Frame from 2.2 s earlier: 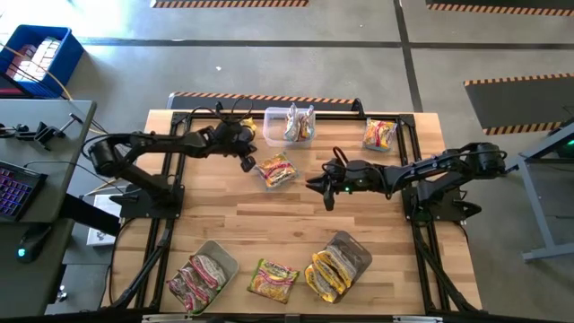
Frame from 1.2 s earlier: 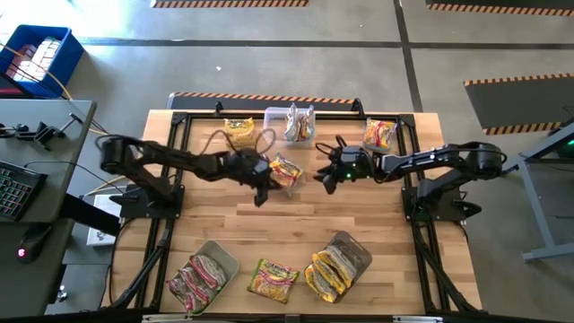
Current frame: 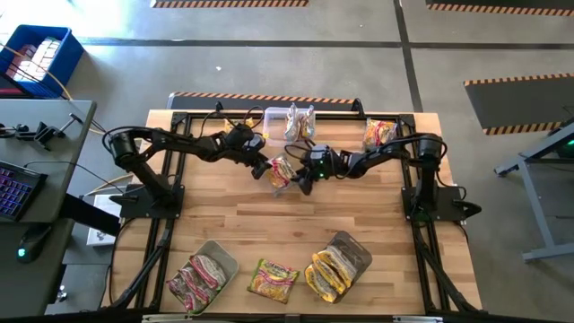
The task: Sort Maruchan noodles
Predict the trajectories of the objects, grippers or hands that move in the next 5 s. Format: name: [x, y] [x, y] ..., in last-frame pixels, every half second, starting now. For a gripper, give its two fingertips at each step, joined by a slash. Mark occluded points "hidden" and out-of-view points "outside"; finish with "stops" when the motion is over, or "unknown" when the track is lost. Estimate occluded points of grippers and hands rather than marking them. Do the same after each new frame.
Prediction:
blue and orange noodle packet: [281, 173] [280, 176] [279, 179] [279, 181] [279, 180] [279, 178] [280, 173] [274, 165] [273, 160] [274, 157] [275, 154]
robot's left gripper: [269, 160]/[272, 167] [271, 162]/[274, 169] [276, 161]/[278, 168] [276, 169]/[277, 175] [276, 177]/[276, 181] [274, 176]/[273, 177] [277, 167]/[276, 169] [265, 161]/[265, 163] [263, 155]/[263, 157] [264, 154]/[263, 155] [264, 151]/[264, 154]
robot's right gripper: [292, 179]/[294, 175] [293, 188]/[293, 188] [293, 189]/[293, 189] [293, 189]/[293, 189] [293, 190]/[293, 190] [299, 181]/[300, 176] [293, 172]/[295, 160] [299, 172]/[298, 158] [292, 173]/[292, 160] [279, 171]/[279, 157] [279, 163]/[279, 158]

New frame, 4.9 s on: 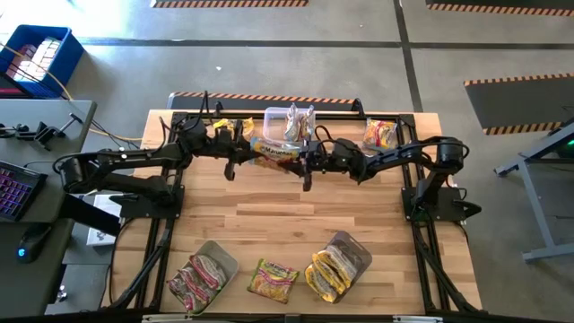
blue and orange noodle packet: [274, 155] [279, 147] [286, 137] [292, 127] [288, 118] [286, 115] [286, 116] [287, 117] [283, 118] [281, 115] [278, 110]
robot's left gripper: [264, 151]/[264, 153] [262, 154]/[262, 158] [262, 153]/[262, 156] [267, 139]/[267, 139] [287, 135]/[286, 135] [281, 130]/[281, 131] [281, 143]/[281, 144] [276, 123]/[277, 122] [276, 121]/[277, 120] [276, 120]/[277, 120] [274, 116]/[274, 116]
robot's right gripper: [279, 164]/[279, 159] [281, 160]/[283, 154] [295, 143]/[297, 138] [303, 131]/[305, 127] [293, 122]/[293, 118] [294, 118]/[294, 115] [294, 119]/[294, 115] [295, 119]/[296, 116] [290, 122]/[291, 118] [284, 120]/[285, 116] [286, 120]/[289, 112]

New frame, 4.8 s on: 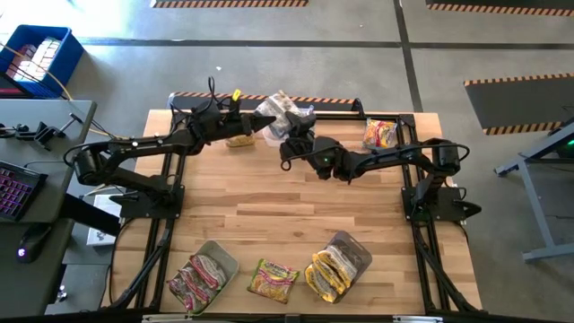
blue and orange noodle packet: [280, 114] [275, 104] [270, 109] [268, 113] [276, 123] [277, 124] [277, 124] [279, 124] stops
robot's left gripper: [275, 118]/[276, 118] [269, 110]/[270, 110] [263, 111]/[264, 111] [261, 112]/[262, 113] [269, 119]/[270, 120] [269, 123]/[271, 123] [272, 121]/[273, 122] [274, 123]/[276, 124] [281, 121]/[284, 122] stops
robot's right gripper: [285, 120]/[286, 115] [297, 115]/[300, 107] [334, 106]/[335, 105] [341, 125]/[341, 125] [337, 130]/[337, 130] [334, 133]/[334, 133] [333, 133]/[333, 133] stops

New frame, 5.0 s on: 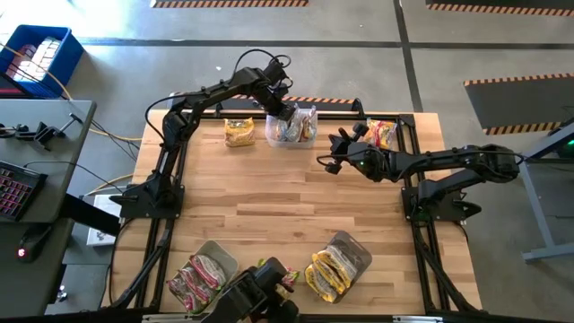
robot's left gripper: [282, 119]/[285, 120] [282, 112]/[285, 114] [263, 108]/[264, 109] [225, 122]/[228, 123] [220, 119]/[227, 122] [224, 114]/[229, 120] [226, 113]/[230, 119] [226, 115]/[230, 121] stops

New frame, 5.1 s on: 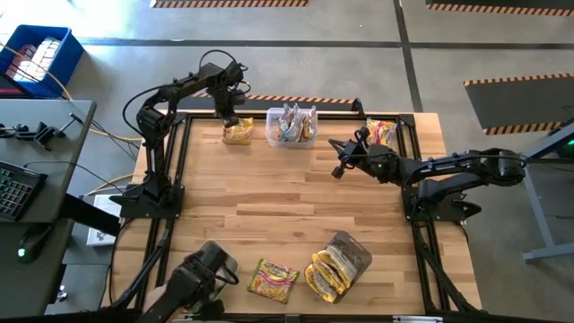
yellow noodle packet: [238, 131] [242, 134] [246, 140] [250, 145] [250, 144] [263, 159] [261, 163] [269, 170] [268, 186] [268, 192] [269, 191]
robot's left gripper: [227, 119]/[227, 119] [229, 120]/[229, 120] [240, 130]/[240, 130] [250, 143]/[250, 143] [252, 146]/[252, 146] [259, 173]/[259, 173] [260, 170]/[260, 170] [261, 174]/[261, 174] [266, 175]/[267, 178] [265, 171]/[267, 180] [271, 178]/[272, 183]

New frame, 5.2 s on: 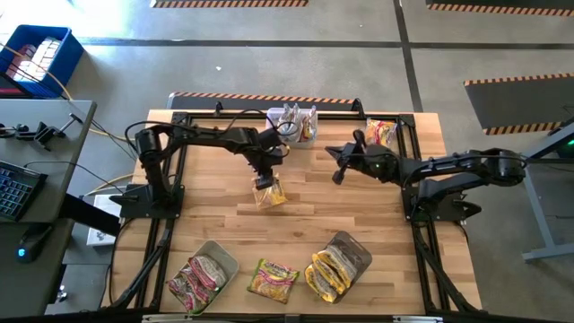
yellow noodle packet: [269, 191] [286, 184] [292, 179] [291, 180] [289, 181] [306, 186] [324, 209] [341, 243] [350, 263] [348, 261] [346, 259]
robot's left gripper: [273, 180]/[273, 180] [288, 171]/[288, 171] [296, 168]/[296, 168] [299, 166]/[299, 166] [297, 163]/[297, 163] [279, 159]/[280, 160] [273, 159]/[273, 160] stops
robot's right gripper: [325, 147]/[325, 147] [309, 176]/[312, 169] [298, 184]/[302, 173] [288, 184]/[292, 174] [286, 183]/[287, 180] [297, 184]/[298, 181] [342, 220]/[345, 216] [351, 256]/[355, 252] [346, 258]/[350, 254] [342, 261]/[350, 253] [338, 255]/[343, 249]

